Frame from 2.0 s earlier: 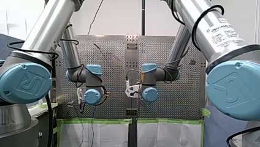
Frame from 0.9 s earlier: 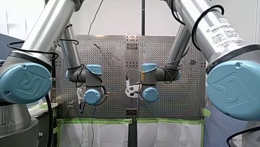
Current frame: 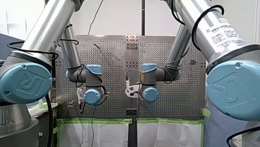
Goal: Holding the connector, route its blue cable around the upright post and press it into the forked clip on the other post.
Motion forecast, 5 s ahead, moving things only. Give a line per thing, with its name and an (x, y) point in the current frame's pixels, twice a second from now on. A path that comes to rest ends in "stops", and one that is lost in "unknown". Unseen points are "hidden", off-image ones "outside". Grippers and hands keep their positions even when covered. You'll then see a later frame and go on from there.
blue cable with connector: (93, 115) (93, 115) (93, 115) (93, 115) (93, 115) (93, 115) (94, 115) (95, 115) (96, 115) (94, 112) (97, 106)
robot's left gripper: (102, 90) (102, 90) (102, 90) (102, 90) (102, 90) (102, 89) (102, 90) (106, 89) (104, 90) (103, 87) (104, 78)
robot's right gripper: (139, 87) (139, 87) (139, 87) (139, 87) (139, 87) (139, 93) (139, 94) (139, 94) (139, 94) (140, 81) (138, 67)

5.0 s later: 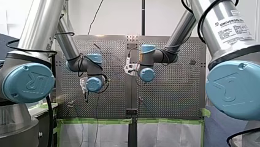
blue cable with connector: (97, 106) (95, 100) (93, 96) (88, 92) (86, 88) (85, 87) (86, 87) (87, 88) (89, 89) (92, 90) (96, 91)
robot's left gripper: (104, 78) (101, 68) (96, 57) (91, 48) (87, 43) (86, 37) (82, 44) (86, 47) (87, 50) (89, 54) (92, 59)
robot's right gripper: (138, 67) (136, 55) (134, 52) (132, 46) (129, 40) (127, 40) (126, 39) (125, 41) (126, 43) (128, 53) (128, 62)

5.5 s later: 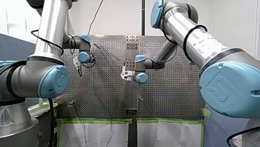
blue cable with connector: (100, 93) (100, 94) (100, 94) (102, 92) (105, 90) (104, 89) (105, 89) (106, 89) stops
robot's right gripper: (130, 74) (131, 87) (132, 96) (136, 111) (146, 115) (150, 117) (152, 123) (155, 119) (158, 113) (160, 104) (159, 104)

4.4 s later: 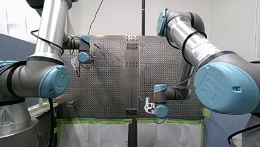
robot's left gripper: (90, 60) (89, 61) (88, 63) (86, 61) (81, 60) (82, 52) (83, 36) (86, 29) (89, 40) (88, 42) (83, 41)

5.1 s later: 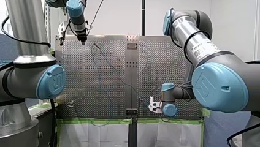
robot's left gripper: (83, 41) (87, 42) (97, 41) (104, 47) (111, 52) (107, 51) (106, 48) (106, 48) (105, 48) (105, 54) (106, 52)

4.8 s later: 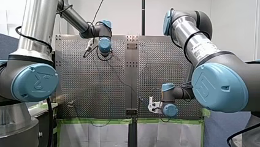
robot's left gripper: (106, 53) (105, 52) (103, 47) (106, 44) (106, 56) (106, 59) (109, 67) (111, 75) (112, 78) (114, 84) (116, 87)
robot's right gripper: (161, 105) (161, 105) (160, 105) (160, 105) (160, 105) (160, 105) (160, 105) (160, 105) (157, 105) (154, 105) (150, 105)

